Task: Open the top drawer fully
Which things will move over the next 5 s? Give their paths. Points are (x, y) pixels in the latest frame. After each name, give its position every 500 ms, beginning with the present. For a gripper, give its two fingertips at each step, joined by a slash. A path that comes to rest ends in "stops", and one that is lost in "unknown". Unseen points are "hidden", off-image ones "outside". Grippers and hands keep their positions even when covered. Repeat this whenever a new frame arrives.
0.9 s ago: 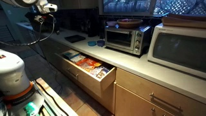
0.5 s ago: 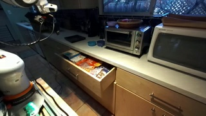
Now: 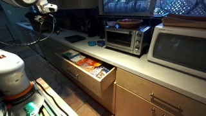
gripper: (59, 35)/(52, 32) (59, 35)/(52, 32) (60, 35)/(53, 32) (70, 44)/(64, 41) (79, 52)/(74, 49) (81, 54)/(76, 51) (82, 58)/(77, 55) (84, 63)/(79, 60) (85, 68)/(80, 65) (85, 69)/(80, 67) (83, 72)/(77, 70)

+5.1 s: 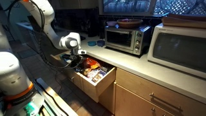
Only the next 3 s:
wooden drawer with snacks: (83, 72) (81, 74) (80, 75) stops
gripper: (82, 73)/(76, 71) (79, 76)/(72, 75) (77, 78)/(69, 77) (81, 71)/(74, 69) (85, 61)/(78, 59) (84, 58)/(77, 55) (83, 57)/(77, 54)

